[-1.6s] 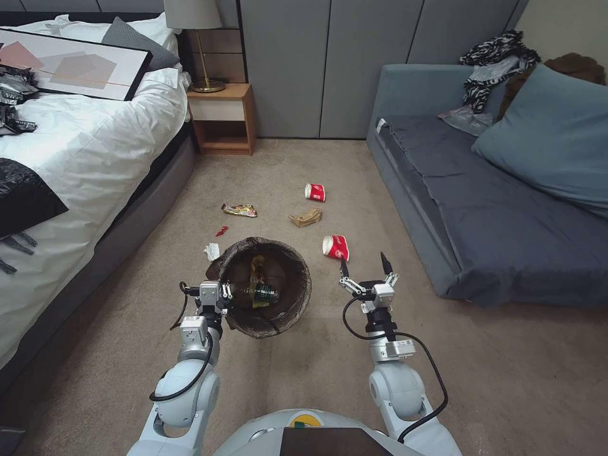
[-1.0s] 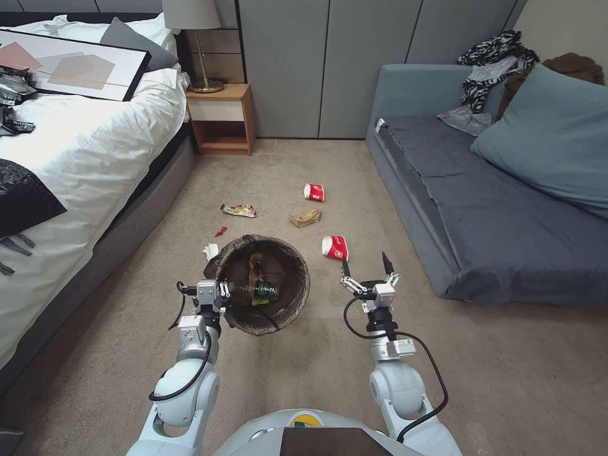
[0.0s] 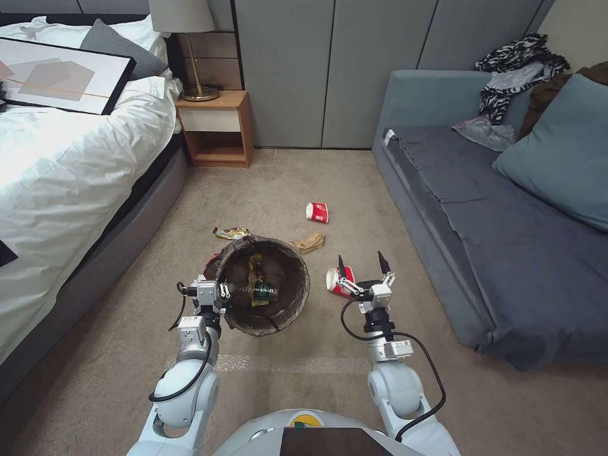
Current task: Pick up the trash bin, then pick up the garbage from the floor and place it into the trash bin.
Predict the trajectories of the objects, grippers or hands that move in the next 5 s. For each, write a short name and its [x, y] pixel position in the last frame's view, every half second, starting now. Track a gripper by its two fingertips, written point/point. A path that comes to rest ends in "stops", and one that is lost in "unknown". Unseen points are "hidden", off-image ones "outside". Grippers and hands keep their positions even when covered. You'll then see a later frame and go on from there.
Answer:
red paper cup: [340, 281] [339, 281] [339, 280] [338, 279] [338, 278] [338, 277] [336, 275] [340, 265] [332, 237] [295, 220] [267, 246]
robot's right gripper: [376, 252]/[339, 257] [369, 247]/[334, 251] [361, 249]/[329, 250] [349, 254]/[322, 256] [345, 268]/[321, 271] [340, 270]/[326, 272] [335, 273]/[330, 273] [336, 273]/[332, 273] [343, 254]/[338, 255] [305, 210]/[299, 213] [268, 254]/[263, 259]

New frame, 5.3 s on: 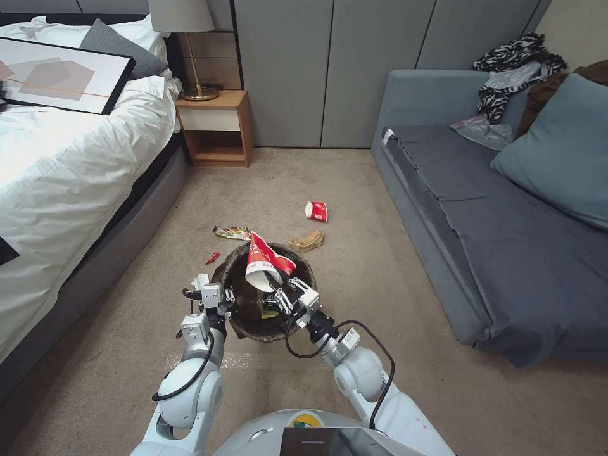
dark lined trash bin: [267, 292] [268, 290] [268, 291] [266, 290] [263, 291] [259, 290] stops
red paper cup: [267, 264] [260, 272] [274, 301] [272, 301] [270, 302] [265, 299] stops
brown paper bag: [306, 242] [306, 242] [306, 242] [306, 242] [306, 242] [306, 242] [306, 242] [308, 262] [311, 295] [312, 329] [311, 333]
red paper cup: [316, 212] [316, 212] [316, 212] [316, 212] [316, 212] [316, 212] [316, 212] [318, 227] [321, 251] [324, 276] [324, 280]
robot's left gripper: [230, 277]/[231, 277] [230, 277]/[231, 276] [231, 276]/[232, 276] [230, 276]/[232, 276] [228, 277]/[229, 277] [222, 275]/[223, 275] stops
robot's right gripper: [269, 270]/[264, 274] [271, 277]/[263, 284] [281, 274]/[257, 294] [285, 271]/[256, 296] [320, 236]/[283, 256] [370, 252]/[332, 259] [372, 258]/[335, 264] [371, 258]/[335, 264] [368, 257]/[332, 263] [364, 255]/[328, 264] [363, 255]/[328, 263]

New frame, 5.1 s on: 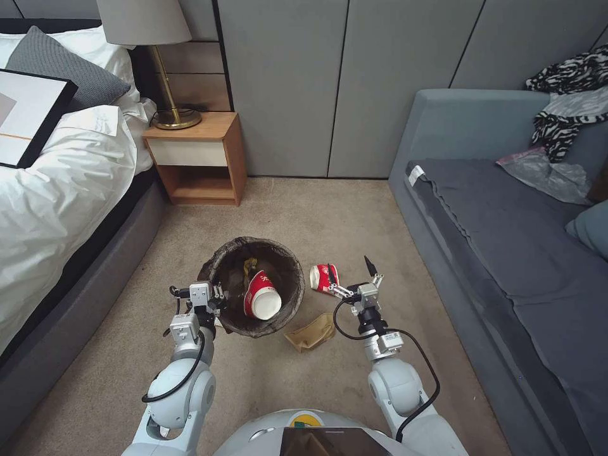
brown paper bag: [311, 333] [311, 333] [310, 334] [310, 335] [311, 334] [314, 332] [317, 330] [318, 325] [324, 282] [317, 230] [297, 234]
robot's left gripper: [217, 272]/[219, 272] [213, 266]/[215, 266] [215, 267]/[217, 267] [217, 270]/[218, 270] [217, 272]/[219, 271] [217, 271]/[218, 270] [217, 270]/[219, 270] [217, 271]/[219, 271] [218, 272]/[220, 272] [222, 276]/[223, 275] [226, 281]/[227, 281]
robot's right gripper: [362, 258]/[327, 265] [355, 286]/[323, 289] [347, 318]/[319, 320] [332, 325]/[306, 324] [331, 323]/[305, 322] [336, 331]/[314, 330] [331, 330]/[322, 330] [329, 327]/[325, 326] [338, 273]/[336, 273] [338, 207]/[335, 207] [317, 216]/[315, 217]

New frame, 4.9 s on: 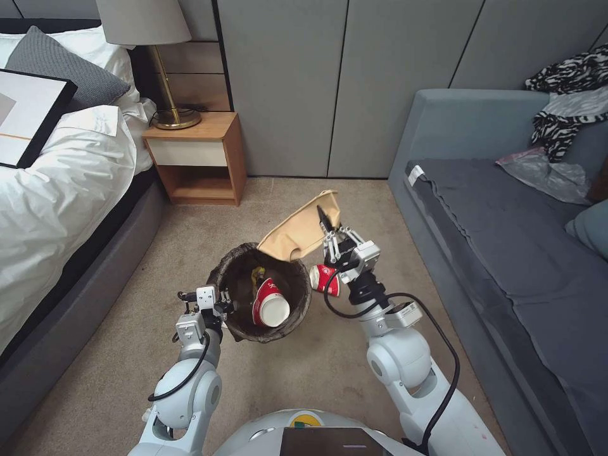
brown paper bag: [300, 229] [286, 254] [275, 274] [276, 297] [279, 309] [278, 307] [275, 303] [274, 302] stops
red paper cup: [324, 279] [324, 279] [324, 279] [324, 279] hidden [324, 279] [324, 279] [324, 279] [325, 291] [327, 303] [328, 310]
robot's right gripper: [323, 210]/[320, 211] [301, 237]/[299, 238] [289, 255]/[285, 257] [291, 255]/[269, 270] [299, 249]/[264, 272] [339, 212]/[296, 231] [379, 247]/[339, 253] [377, 251]/[338, 257] [376, 252]/[337, 257] [369, 250]/[330, 257] [355, 265]/[322, 269]

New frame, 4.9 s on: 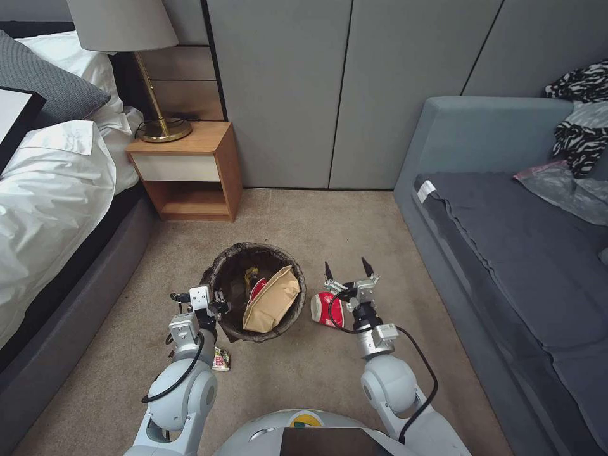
dark lined trash bin: [257, 292] [256, 290] [258, 293] [258, 294] [259, 295] [259, 295] [259, 295] [260, 296] [264, 300] stops
red paper cup: [265, 302] [264, 301] [266, 303] [266, 305] [267, 305] [267, 305] [268, 306] [268, 307] [271, 310] [274, 314] [274, 314]
brown paper bag: [272, 300] [271, 299] [272, 301] [273, 304] [273, 304] [274, 304] [274, 305] [275, 306] [277, 309] stops
red paper cup: [328, 310] [328, 310] [327, 309] [328, 309] [328, 306] [330, 300] [332, 291] [332, 257] [316, 224] [287, 234] [275, 260]
robot's left gripper: [219, 280]/[220, 280] [218, 278]/[219, 278] [218, 279]/[220, 279] [222, 283]/[223, 283] [222, 282]/[223, 282] [222, 283]/[223, 283] [222, 283]/[224, 283] [223, 283]/[224, 283] [227, 287]/[229, 287] stops
robot's right gripper: [359, 259]/[324, 263] [346, 279]/[317, 281] [332, 297]/[306, 300] [334, 305]/[311, 310] [332, 309]/[316, 312] [329, 308]/[321, 310] [328, 304]/[328, 304] [331, 280]/[331, 280] [317, 221]/[317, 221] [281, 237]/[281, 237] [271, 268]/[270, 268]

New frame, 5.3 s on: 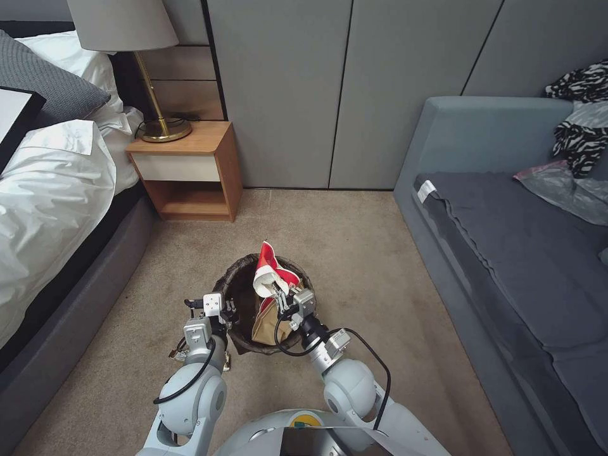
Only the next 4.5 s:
red paper cup: [274, 314] [274, 313] [274, 313] [275, 313] [274, 312] [273, 312] [271, 311] [268, 308] stops
red paper cup: [274, 272] [269, 277] [269, 283] [269, 287] [267, 291] [258, 296] [251, 300] [247, 296] stops
robot's right gripper: [269, 275]/[269, 275] [269, 278]/[262, 281] [277, 281]/[251, 292] [281, 288]/[250, 300] [281, 293]/[250, 303] [304, 248]/[266, 266] [348, 240]/[306, 253] [363, 254]/[323, 264] [372, 268]/[334, 275] [372, 266]/[335, 273]

